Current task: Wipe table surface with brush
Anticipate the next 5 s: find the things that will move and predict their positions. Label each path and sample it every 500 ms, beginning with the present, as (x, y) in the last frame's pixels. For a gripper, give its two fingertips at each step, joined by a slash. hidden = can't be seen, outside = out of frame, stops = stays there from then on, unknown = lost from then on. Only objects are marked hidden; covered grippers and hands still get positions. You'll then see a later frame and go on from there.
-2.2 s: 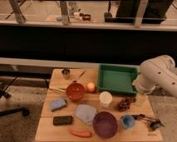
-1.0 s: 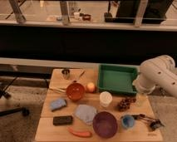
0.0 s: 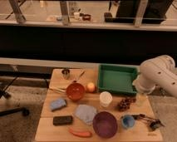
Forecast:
blue plastic cup: (128, 122) (128, 122) (128, 122) (128, 122) (128, 122) (128, 122) (128, 122) (128, 122) (127, 123) (127, 126) (127, 128)
robot's right gripper: (139, 103)/(133, 83) (138, 102)/(133, 82) (138, 104)/(134, 84) (140, 109)/(136, 89) (139, 113)/(134, 92) (138, 114)/(134, 93) (139, 115)/(136, 95) (138, 118)/(134, 97) (136, 122)/(131, 101) (134, 124)/(129, 104) (136, 122)/(131, 101)

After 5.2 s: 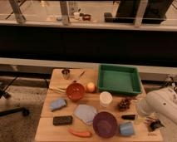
blue plastic cup: (127, 129) (130, 133) (129, 133) (129, 133) (129, 133) (129, 133) (129, 133) (130, 133) (132, 135) (135, 137) hidden
robot's right gripper: (136, 121)/(132, 100) (134, 121)/(130, 100) (132, 122)/(127, 101) (130, 122)/(125, 101) (132, 122)/(128, 102) (136, 122)/(133, 102) (135, 123)/(133, 103) (133, 123)/(131, 105) (132, 119)/(131, 111) (132, 116)/(132, 114) (133, 115)/(133, 114)

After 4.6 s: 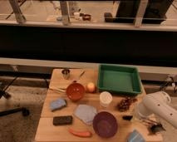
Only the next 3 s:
black-handled dish brush: (145, 123) (145, 123) (145, 122) (143, 119) (139, 116) (136, 114) (134, 116)
robot's right gripper: (133, 116)/(132, 114) (133, 115)/(133, 114) (134, 113)/(134, 112) (135, 110)/(135, 109) (133, 108)/(133, 106) (133, 107)/(133, 105) (132, 109)/(132, 107)

